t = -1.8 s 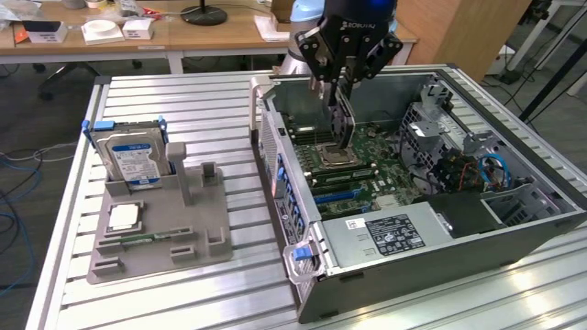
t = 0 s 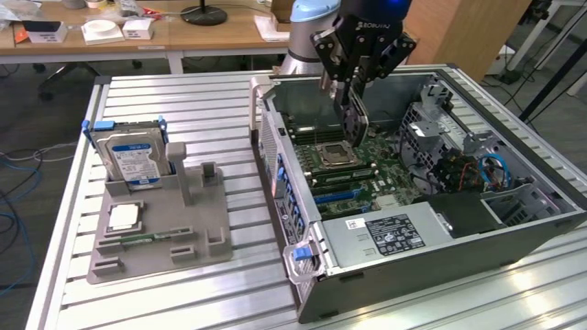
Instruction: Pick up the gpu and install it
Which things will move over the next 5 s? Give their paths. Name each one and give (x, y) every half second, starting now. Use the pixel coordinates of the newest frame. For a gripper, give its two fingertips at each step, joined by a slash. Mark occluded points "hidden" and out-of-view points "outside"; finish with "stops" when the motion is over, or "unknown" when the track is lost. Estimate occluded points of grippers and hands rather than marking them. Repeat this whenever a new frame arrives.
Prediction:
graphics card: (347, 105) (350, 104) (353, 103) (357, 103) (360, 102) (364, 102) (367, 102) (371, 101) (374, 101) (378, 101) (380, 100)
gripper: (356, 120)/(345, 120) (359, 120)/(348, 120) (362, 120)/(351, 120) (366, 120)/(355, 120) (370, 119)/(359, 120) (374, 119)/(363, 119) (377, 119)/(367, 119) (381, 119)/(370, 119) (384, 119)/(373, 119) (387, 119)/(377, 119) (390, 118)/(380, 119)

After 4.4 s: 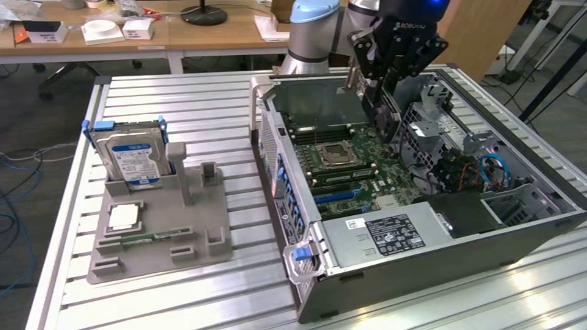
graphics card: (377, 101) (380, 100) (382, 100) (385, 100) (387, 99) stops
gripper: (387, 119)/(376, 119) (390, 118)/(379, 119) (392, 118)/(382, 118) (395, 118)/(385, 118) (398, 118)/(388, 118) stops

